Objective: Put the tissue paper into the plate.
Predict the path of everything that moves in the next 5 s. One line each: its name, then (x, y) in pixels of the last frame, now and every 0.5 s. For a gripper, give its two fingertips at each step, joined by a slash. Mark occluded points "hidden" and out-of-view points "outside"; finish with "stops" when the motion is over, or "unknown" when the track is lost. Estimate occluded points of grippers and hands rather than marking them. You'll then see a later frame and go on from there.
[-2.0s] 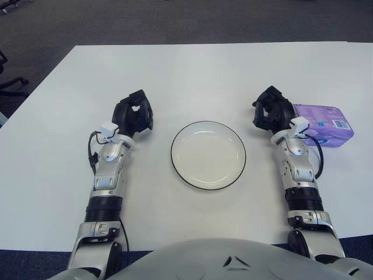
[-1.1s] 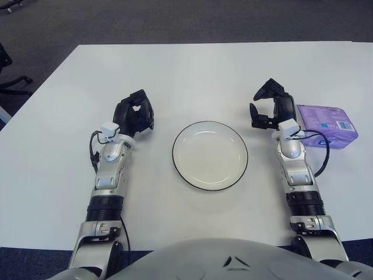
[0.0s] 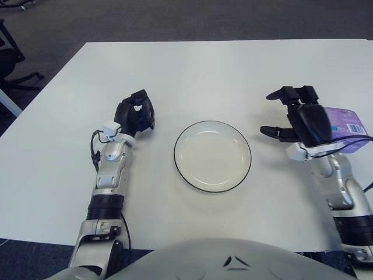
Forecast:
purple tissue pack: (331, 129) (331, 129) (331, 129) (331, 129) (331, 129) (331, 129) (331, 129) (330, 127) (326, 122) stops
right gripper: (261, 129)/(266, 98) (281, 138)/(280, 98) (304, 142)/(297, 95) (316, 147)/(309, 99) (322, 150)/(313, 103) (320, 147)/(313, 101) (313, 141)/(310, 97) (305, 141)/(302, 98) (302, 138)/(299, 95) (302, 135)/(298, 96) (303, 133)/(299, 98)

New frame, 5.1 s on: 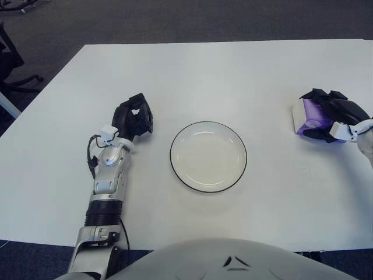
purple tissue pack: (325, 120) (317, 115) (291, 101) (264, 87) (238, 73) (218, 94) (212, 111) (210, 123) (208, 134) (205, 141) (199, 158)
right gripper: (303, 132)/(299, 99) (293, 129)/(293, 95) (270, 118)/(268, 81) (247, 107)/(243, 67) (224, 96)/(218, 54) (215, 118)/(197, 77) (216, 133)/(189, 96) (219, 145)/(187, 110) (219, 157)/(185, 119) (217, 166)/(180, 123) (223, 169)/(178, 120)

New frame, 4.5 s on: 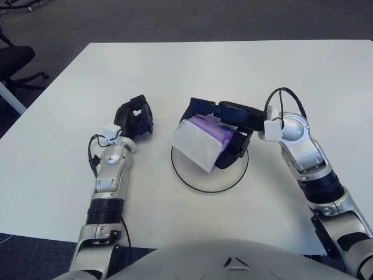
purple tissue pack: (205, 141) (199, 158) (193, 175) (194, 174) (196, 170) stops
right gripper: (217, 166)/(180, 123) (223, 169)/(178, 120) (228, 172)/(176, 116) (231, 170)/(177, 113) (233, 167)/(180, 110) (234, 165)/(181, 109) (236, 159)/(187, 103) (242, 138)/(212, 87) (248, 114)/(239, 72) (256, 100)/(254, 73) (265, 90)/(265, 79)

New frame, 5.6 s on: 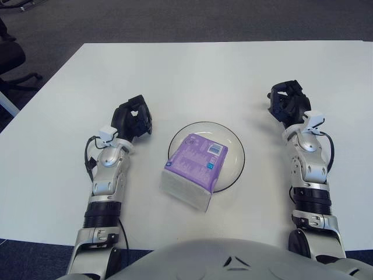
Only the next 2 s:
right gripper: (273, 90)/(268, 96) (266, 98)/(268, 94) (265, 99)/(265, 95) (264, 101)/(262, 97) (263, 102)/(259, 99)

